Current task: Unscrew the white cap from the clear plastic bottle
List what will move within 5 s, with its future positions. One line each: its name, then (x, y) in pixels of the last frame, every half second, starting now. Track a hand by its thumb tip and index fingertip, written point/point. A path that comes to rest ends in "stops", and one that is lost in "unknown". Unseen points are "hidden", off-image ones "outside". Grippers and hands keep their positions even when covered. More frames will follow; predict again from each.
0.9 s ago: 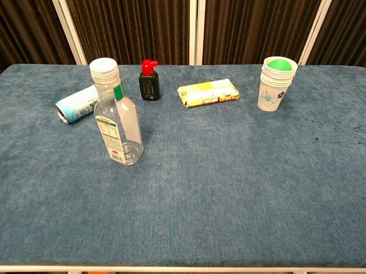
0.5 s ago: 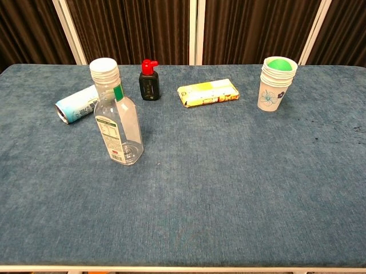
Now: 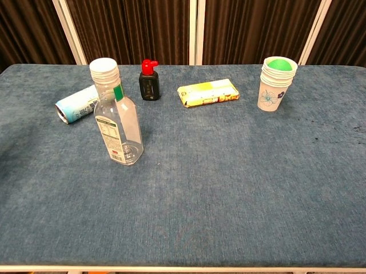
clear plastic bottle: (118, 120) (118, 120) (118, 120) (118, 118) (120, 110) (142, 95) (175, 90) (191, 88) (197, 91) (198, 95) (196, 94)
white bottle cap: (104, 67) (104, 67) (104, 67) (105, 63) (112, 50) (153, 28) (196, 18) (218, 14) (226, 18) (229, 24) (227, 25)
left robot hand: outside outside (114, 148)/(128, 100) (128, 146)/(138, 103) (136, 139)/(139, 97) (153, 127)/(162, 81) (186, 123)/(191, 75) (201, 123)/(207, 73) (206, 126)/(213, 76) (206, 130)/(214, 80) (204, 130)/(212, 80)
right robot hand: outside outside outside outside outside (331, 14)/(312, 0) (274, 37)/(240, 3) (249, 55)/(216, 16) (245, 61)/(208, 23) (241, 59)/(203, 18) (250, 62)/(212, 21)

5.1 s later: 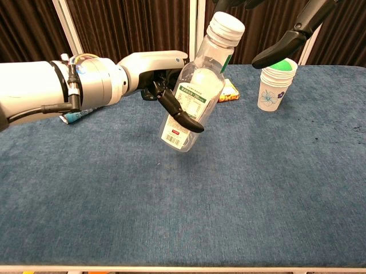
clear plastic bottle: (195, 94) (198, 96) (198, 97) (198, 97) (198, 97) (195, 97) (178, 95) (135, 92) (118, 94) (140, 106) (161, 122)
white bottle cap: (227, 25) (231, 27) (231, 28) (231, 27) (230, 26) (230, 18) (245, 6) (280, 25) (299, 45) (292, 86) (270, 135)
left robot hand: (204, 130)/(211, 79) (206, 132)/(214, 82) (206, 133)/(214, 82) (205, 134)/(214, 82) (206, 134)/(214, 82) (203, 134)/(211, 82) (185, 133)/(193, 81) (149, 124)/(147, 77) (126, 120)/(122, 72) (81, 109)/(81, 53) (30, 100)/(30, 35)
right robot hand: (252, 63)/(214, 22) (249, 71)/(206, 27) (242, 61)/(203, 18) (242, 40)/(209, 11) (236, 37)/(213, 18) (234, 30)/(216, 12) (248, 18)/(231, 3) (284, 35)/(265, 19) (304, 56)/(284, 37) (295, 97)/(279, 80) (282, 137)/(266, 111)

